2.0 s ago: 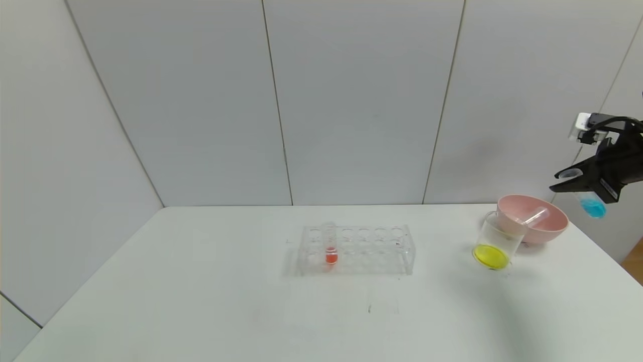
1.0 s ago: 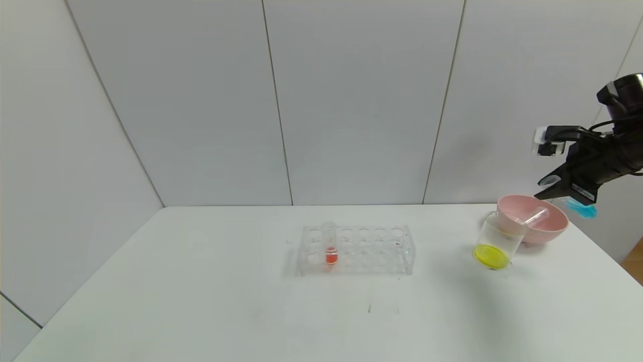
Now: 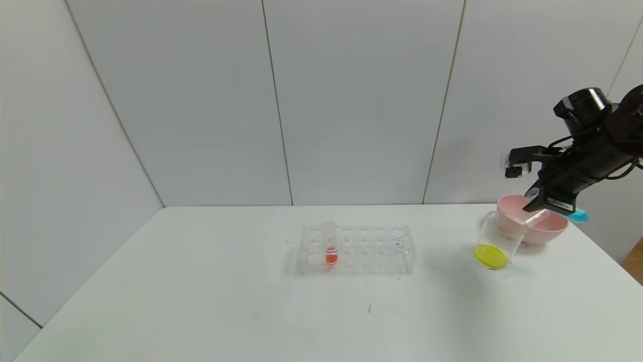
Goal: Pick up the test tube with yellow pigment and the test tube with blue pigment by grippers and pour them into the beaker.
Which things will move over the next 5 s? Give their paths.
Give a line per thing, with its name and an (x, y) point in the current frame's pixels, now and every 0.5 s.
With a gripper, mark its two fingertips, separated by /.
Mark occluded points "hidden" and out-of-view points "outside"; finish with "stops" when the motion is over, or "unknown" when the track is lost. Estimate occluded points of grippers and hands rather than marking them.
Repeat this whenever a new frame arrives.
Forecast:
clear plastic test tube: (558, 205) (558, 208) (559, 210) (561, 211) (563, 209) (566, 207) (569, 201) (570, 196) (561, 197) (538, 192) (524, 188)
robot's right gripper: (527, 209)/(529, 199) (527, 213)/(528, 202) (530, 217)/(530, 205) (533, 218)/(533, 207) (536, 219)/(535, 208) (537, 217)/(535, 205) (541, 214)/(538, 201) (545, 209)/(540, 197) (527, 211)/(524, 198) (510, 194)/(516, 185) (496, 163)/(507, 159)

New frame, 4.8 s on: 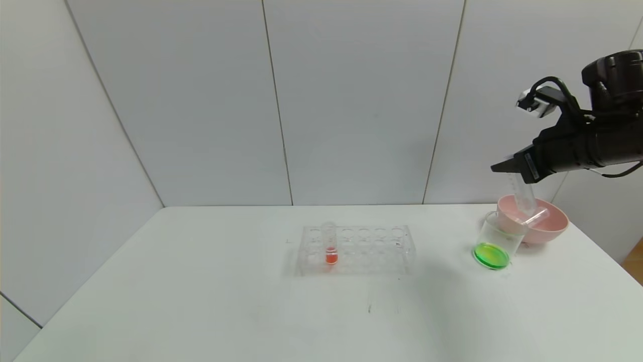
clear plastic test tube: (520, 185) (530, 194) (540, 202) (548, 210) (537, 206) (526, 202) (519, 203) (518, 212) stops
robot's right gripper: (497, 172)/(506, 166) (508, 167)/(520, 165) (534, 187)/(549, 186) (540, 186)/(554, 185) (538, 160)/(551, 161) (518, 175)/(533, 176) (502, 168)/(531, 169) (473, 157)/(509, 158) (503, 153)/(549, 155) outside/(520, 62) outside

